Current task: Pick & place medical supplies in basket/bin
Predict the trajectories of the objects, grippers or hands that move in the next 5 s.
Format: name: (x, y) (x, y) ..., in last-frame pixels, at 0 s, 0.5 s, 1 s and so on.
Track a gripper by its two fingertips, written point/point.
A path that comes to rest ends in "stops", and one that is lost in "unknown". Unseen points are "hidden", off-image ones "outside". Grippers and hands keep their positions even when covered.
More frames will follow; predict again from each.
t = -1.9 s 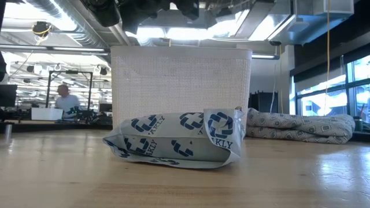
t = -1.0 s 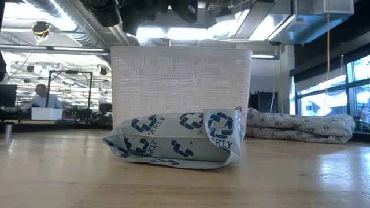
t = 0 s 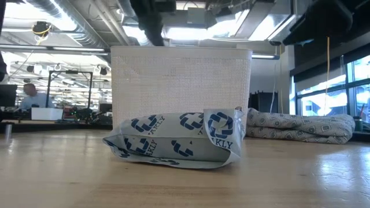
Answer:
robot's left gripper: (164, 51)/(165, 52) (153, 74)/(152, 75) (149, 83)/(144, 84) (161, 82)/(153, 84) (164, 81)/(156, 83) (167, 96)/(158, 96) (169, 106)/(160, 106) (172, 105)/(161, 106) (178, 79)/(169, 84) (178, 38)/(179, 35) outside
robot's right gripper: (285, 41)/(292, 28) (287, 55)/(295, 42) (292, 72)/(300, 57) (292, 74)/(301, 58) (292, 73)/(301, 58) (292, 73)/(301, 58) (292, 73)/(301, 58) (292, 73)/(301, 58) (292, 73)/(301, 58) (289, 73)/(299, 61) (286, 66)/(299, 71)

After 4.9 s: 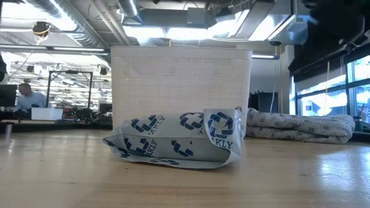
white medical pouch with blue logos: (178, 139) (178, 139) (178, 139) (178, 139) (180, 138) (189, 137) (199, 135) (205, 130) (208, 126) (206, 122) (207, 121)
robot's left gripper: (182, 0)/outside outside (120, 28)/(110, 7) (123, 88)/(121, 78) (144, 120)/(147, 115) (159, 121)/(162, 118) (164, 130)/(168, 126) (165, 141)/(169, 138) (166, 140)/(170, 137) (169, 135)/(173, 132) (169, 134)/(173, 132)
robot's right gripper: (290, 70)/(302, 69) (276, 36)/(291, 65) (259, 18)/(277, 67) (230, 74)/(264, 124) (210, 101)/(247, 143) (210, 102)/(247, 144) (198, 107)/(234, 146) (181, 104)/(215, 145) (179, 105)/(212, 141) (176, 97)/(208, 135) (174, 99)/(201, 132)

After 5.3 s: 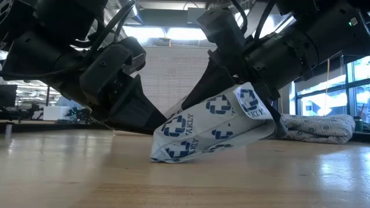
white medical pouch with blue logos: (212, 123) (219, 60) hidden hidden hidden hidden hidden hidden hidden hidden hidden
white perforated plastic basket: (181, 91) (181, 91) (181, 91) (181, 91) (181, 91) (181, 91) (181, 91) (183, 92) (185, 92) (187, 92) (189, 92)
robot's left gripper: (170, 133)/(174, 131) (173, 83)/(174, 79) outside outside outside outside outside outside outside outside outside
robot's right gripper: (180, 105)/(198, 126) (184, 71)/(199, 92) outside outside outside (197, 53)/(205, 54) (204, 82)/(212, 82) (211, 103)/(218, 100) (207, 112)/(215, 111) (207, 106)/(217, 106) (214, 106)/(224, 105)

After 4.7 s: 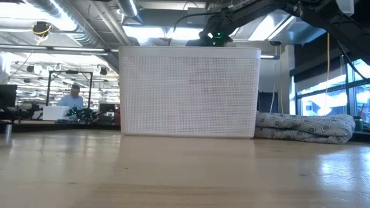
robot's left gripper: outside outside outside outside (99, 10)/(102, 8) (85, 30)/(89, 27) (83, 38)/(87, 35) (80, 54)/(84, 50) (92, 23)/(90, 16) (101, 29)/(99, 23) (105, 47)/(104, 41)
robot's right gripper: (214, 106)/(224, 105) (213, 106)/(224, 105) (214, 102)/(230, 103) (206, 70)/(220, 68) (215, 28)/(228, 28) (241, 17)/(249, 16) outside/(249, 3) outside/(278, 23) outside/(287, 20) (306, 2)/(279, 26) (305, 10)/(282, 31)

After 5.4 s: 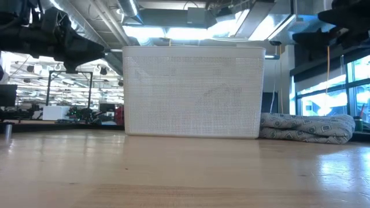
robot's left gripper: (105, 56)/(104, 50) (105, 56)/(104, 50) (106, 62)/(105, 57) (103, 67)/(105, 64) stops
robot's right gripper: (318, 14)/(292, 35) (324, 21)/(298, 40) (325, 21)/(298, 40) (325, 30)/(298, 47) stops

